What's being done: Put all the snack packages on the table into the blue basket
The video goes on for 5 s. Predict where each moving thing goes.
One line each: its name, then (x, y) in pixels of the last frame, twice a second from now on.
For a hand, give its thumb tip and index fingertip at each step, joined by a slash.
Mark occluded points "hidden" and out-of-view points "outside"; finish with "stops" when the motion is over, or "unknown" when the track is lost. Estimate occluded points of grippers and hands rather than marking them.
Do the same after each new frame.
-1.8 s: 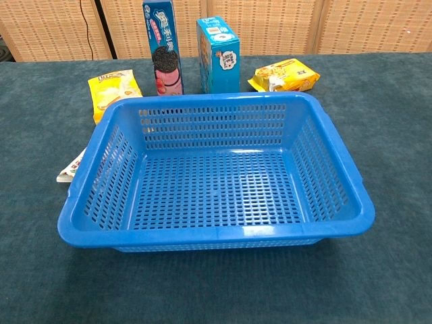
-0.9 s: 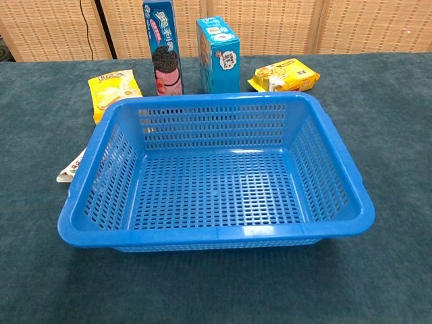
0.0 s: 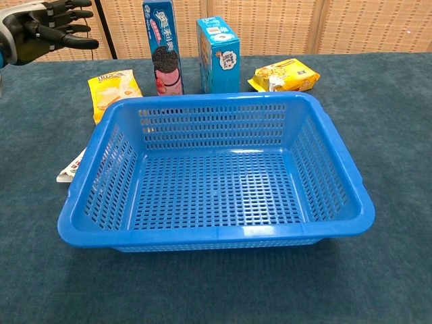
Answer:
blue and pink Oreo box: (165, 53) (165, 53) (167, 53) (162, 39) (135, 15) (143, 43) (220, 107) (259, 128) (272, 126) (279, 127) (279, 127)
left robot hand: (98, 45)/(91, 3) (147, 36)/(137, 6) (170, 32)/(162, 13) (162, 13)/(159, 7) outside (155, 0)/(182, 0) (226, 60)/(241, 44) (254, 63)/(267, 27) (200, 35)/(217, 1) (135, 36)/(172, 0) (168, 53)/(213, 0)

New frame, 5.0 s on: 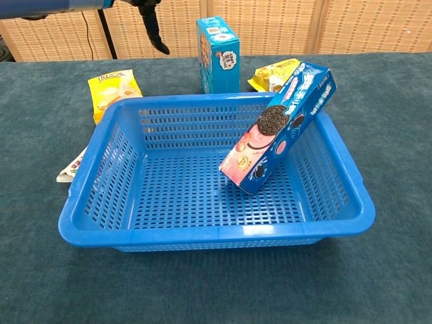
blue and pink Oreo box: (279, 127) (279, 127) (279, 127) (279, 127) (279, 127) (279, 127) (280, 126) (277, 133) (273, 140) stops
light blue cookie box: (219, 61) (220, 61) (228, 41) (231, 17) (206, 25) (169, 93) (185, 138) (201, 146) (196, 155) stops
left robot hand: (168, 53)/(213, 0) (205, 72)/(251, 24) (213, 36)/(246, 9) (218, 15)/(243, 0) outside (130, 61)/(191, 41) (153, 101)/(221, 76) (179, 69)/(245, 25) (124, 53)/(175, 0) (72, 93)/(131, 44) (89, 125)/(150, 86)

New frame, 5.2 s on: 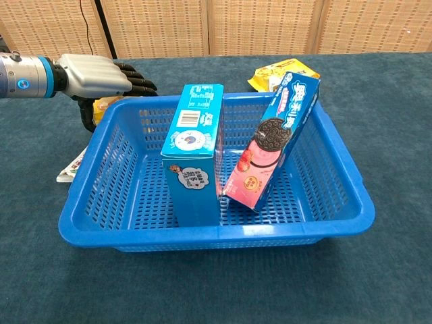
blue and pink Oreo box: (273, 140) (273, 140) (273, 141) (272, 144) (272, 144) (275, 147) stops
light blue cookie box: (196, 155) (196, 155) (196, 156) (196, 158) (196, 158) (213, 159) (209, 160) stops
yellow Lipo snack bag: (119, 101) (120, 87) (111, 67) (93, 72) (117, 133) (150, 176) (151, 182) stops
small white pastry packet: (87, 163) (87, 163) (87, 163) (87, 163) (87, 163) (87, 163) (87, 163) (87, 163) (87, 163) (87, 164) (68, 96)
left robot hand: (96, 132)/(157, 95) (100, 118)/(150, 85) (77, 96)/(143, 61) (18, 99)/(132, 65) (57, 157)/(153, 138) (107, 160)/(197, 94) (22, 140)/(99, 82) (37, 171)/(97, 110) (66, 186)/(108, 129) (75, 182)/(97, 138) (64, 116)/(88, 73)

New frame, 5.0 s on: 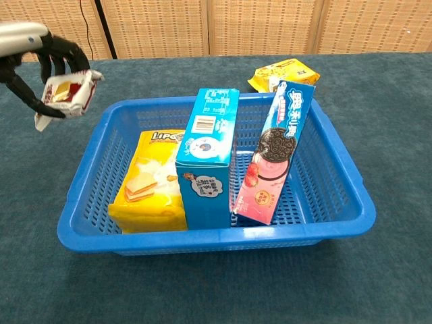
blue and pink Oreo box: (275, 151) (275, 151) (271, 160) (267, 171) stops
small white pastry packet: (68, 96) (124, 83) (154, 127) stops
left robot hand: (64, 116)/(88, 73) (110, 109)/(148, 58) (103, 120)/(146, 38) (65, 84)/(88, 0) outside outside outside outside outside outside outside
right robot hand: outside outside outside outside (379, 65)/(365, 6) (325, 78)/(293, 30) (307, 91)/(278, 49) (296, 95)/(277, 71) (294, 88)/(279, 71) (296, 92)/(271, 58) (281, 90)/(265, 76)

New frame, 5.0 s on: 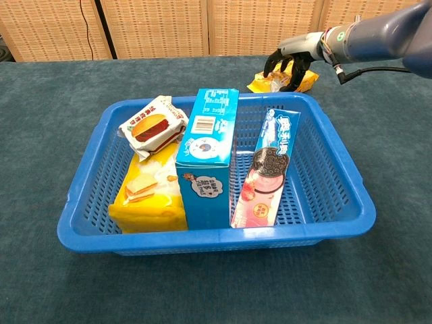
yellow cracker pack: (283, 80) (284, 84) (284, 85) (285, 85) (290, 84) (290, 49) (296, 18) (321, 55) (319, 113) (288, 154) (279, 171)
right robot hand: (281, 90)/(265, 76) (284, 72)/(261, 61) (309, 93)/(263, 58) (303, 100)/(254, 72) (298, 99)/(266, 82) (296, 66)/(269, 41) (319, 33)/(274, 3) (360, 75)/(290, 38) (360, 138)/(273, 93) (356, 131)/(292, 64) (394, 76)/(385, 0)

